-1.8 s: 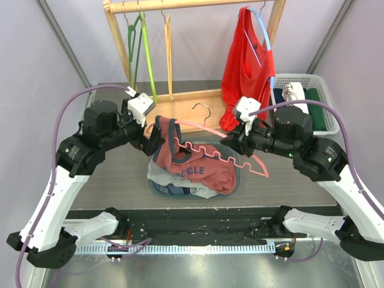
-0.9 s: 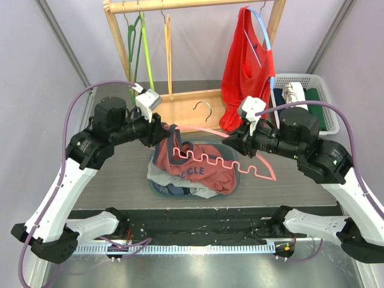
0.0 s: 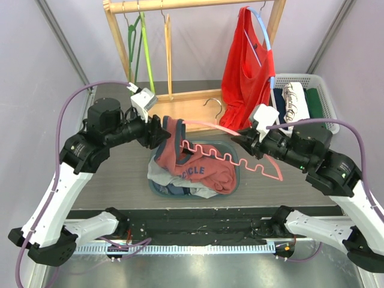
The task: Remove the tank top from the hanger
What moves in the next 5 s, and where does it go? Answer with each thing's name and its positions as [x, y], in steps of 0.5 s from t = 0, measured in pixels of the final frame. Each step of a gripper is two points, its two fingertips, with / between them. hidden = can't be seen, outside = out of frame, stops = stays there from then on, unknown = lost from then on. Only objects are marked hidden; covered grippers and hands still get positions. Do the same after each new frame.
pink wavy hanger: [222, 145] [219, 139] [221, 140] [223, 141] [252, 146] [271, 129] [243, 106] [229, 88] [222, 76] [211, 59] [203, 48]
faded red printed tank top: [192, 163] [191, 163] [191, 162] [191, 161] [194, 149] [198, 157] [201, 165] [200, 170] [196, 168] [193, 167] [193, 167]
robot's left gripper: [162, 125]/[171, 134] [170, 126]/[171, 127] [169, 128]/[175, 133] [169, 128]/[169, 128] [159, 94]/[159, 94] [176, 110]/[176, 110] [181, 164]/[181, 164] [173, 178]/[174, 181] [169, 162]/[178, 181] [172, 143]/[184, 162] [171, 150]/[181, 171]
robot's right gripper: [232, 135]/[234, 132] [231, 131]/[233, 128] [235, 132]/[238, 129] [236, 134]/[238, 131] [268, 139]/[271, 136] [287, 124]/[291, 121] [241, 93]/[244, 91] [237, 80]/[240, 77] [237, 71]/[240, 69] [222, 52]/[224, 50] [212, 42]/[215, 39]

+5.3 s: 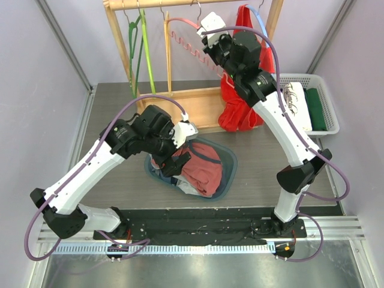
pink wavy hanger: [199, 46] [202, 38] [199, 36] [189, 41] [188, 44] [194, 45] [197, 46] [199, 46] [198, 46] [197, 46] [195, 46]
robot's left gripper: [171, 152]/[181, 173] [170, 153]/[180, 173] [170, 152]/[181, 173] [171, 151]/[181, 172] [171, 150]/[181, 171] [170, 148]/[180, 170] [162, 149]/[173, 169] [157, 155]/[167, 175] [161, 166]/[170, 185] [164, 176]/[171, 195] [168, 182]/[173, 200]
robot's right gripper: [211, 40]/[213, 38] [215, 33]/[218, 31] [211, 32]/[214, 30] [198, 37]/[201, 35] [197, 66]/[220, 52] [229, 113]/[250, 107] [235, 159]/[249, 158] [233, 172]/[242, 171] [234, 164]/[242, 164] [234, 156]/[240, 155] [227, 146]/[232, 145]

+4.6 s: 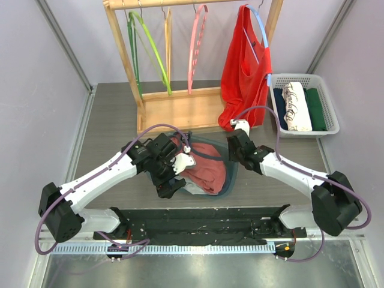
faded red printed tank top: [196, 165] [189, 160] [187, 158] stops
light blue hanger: [259, 43] [259, 43] [259, 43] [259, 43] [259, 43] [259, 43] [255, 41] [256, 39] [254, 39] [263, 43] [276, 44]
teal laundry bin: [193, 165] [187, 160] stops
robot's left gripper: [164, 178]/[171, 197] [169, 181]/[175, 200] [173, 181]/[179, 198] [172, 146]/[181, 166] [151, 129]/[167, 147] [145, 127]/[163, 144] [146, 130]/[163, 146] stops
robot's right gripper: [233, 153]/[239, 153] [225, 145]/[230, 144] [219, 141]/[236, 139] [225, 96]/[250, 91] [241, 36]/[271, 31] [251, 36]/[274, 35] [256, 51]/[260, 51] [256, 47]/[259, 47] [254, 48]/[257, 48] [265, 79]/[268, 78] [288, 77]/[291, 75]

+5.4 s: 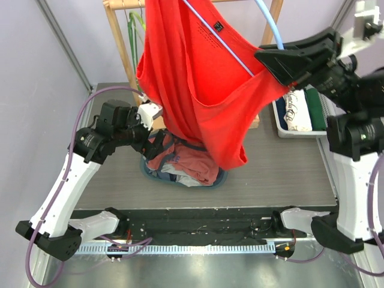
bright red tank top: [204, 81] [198, 75] [193, 69] [198, 82] [195, 86] [193, 84] [194, 84] [196, 84] [194, 91] [191, 113] [189, 137]
light blue hanger: [243, 21] [240, 12] [240, 5] [252, 10] [237, 10] [232, 8] [232, 7] [231, 6] [219, 19] [199, 63] [189, 107]
robot's left gripper: [147, 133]/[163, 149] [146, 133]/[163, 149] [146, 132]/[163, 148] [147, 132]/[164, 147] [141, 131]/[159, 148] [119, 130]/[141, 144] [81, 122]/[109, 127] [105, 101]/[132, 107] [108, 98]/[135, 104] [110, 84]/[137, 93] [132, 100]/[148, 125]
robot's right gripper: [257, 51]/[259, 48] [254, 33]/[255, 30] [259, 25]/[259, 20] [280, 32]/[281, 26] [250, 32]/[251, 29] [252, 31]/[253, 28] [251, 33]/[253, 30] [247, 25]/[249, 22] [245, 18]/[247, 15] [231, 79]/[232, 77] [208, 128]/[209, 125]

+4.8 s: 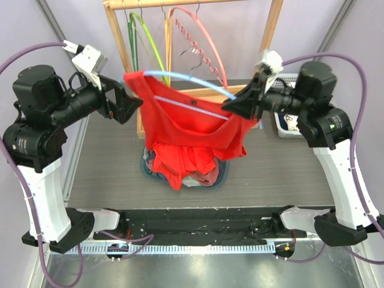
bright red tank top: [190, 129] [189, 144] [186, 149] [182, 149] [177, 150] [174, 150] [169, 137] [169, 137] [169, 139] [169, 142] [171, 144]
light blue hanger: [191, 95] [187, 119] [182, 127] [175, 127] [170, 130] [165, 131] [152, 111] [152, 111] [152, 115] stops
robot's left gripper: [119, 83]/[142, 99] [145, 113]/[153, 142] [152, 105]/[158, 132] [159, 113]/[162, 137] [165, 116]/[166, 125] [166, 120]/[166, 123] [155, 98]/[156, 101] [156, 100]/[157, 103] [155, 104]/[156, 107] [155, 108]/[156, 111] [154, 107]/[155, 110]
robot's right gripper: [222, 106]/[223, 103] [211, 129]/[212, 126] [210, 139]/[210, 136] [205, 133]/[206, 130] [201, 134]/[201, 131] [201, 130]/[201, 127] [211, 116]/[225, 99] [209, 126]/[220, 119] [209, 118]/[211, 117] [224, 115]/[224, 115] [239, 111]/[239, 111]

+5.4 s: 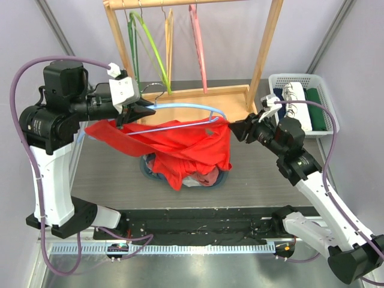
bright red tank top: [173, 146] [173, 149] [174, 150] [176, 151] [176, 152] [178, 151] stops
light blue hanger: [153, 118] [164, 120] [170, 125] [175, 132] [180, 134] [191, 131] [203, 128] [207, 127] [210, 127] [214, 128] [216, 129]
robot's left gripper: [155, 107]/[155, 110] [167, 106]/[168, 109] [178, 116]/[178, 119] [180, 121]/[180, 124] [181, 121]/[180, 124] [180, 98]/[183, 125] [135, 87]/[156, 109] [139, 113]/[158, 128] [146, 114]/[152, 118] [146, 114]/[155, 120] [152, 125]/[163, 136]
robot's right gripper: [230, 125]/[237, 122] [245, 126]/[261, 110] [221, 129]/[229, 111] [218, 138]/[222, 119] [213, 134]/[214, 131] [224, 137]/[225, 134] [233, 135]/[234, 132] [238, 136]/[240, 134] [241, 137]/[242, 134] [242, 135]/[244, 133] [246, 130]/[247, 128]

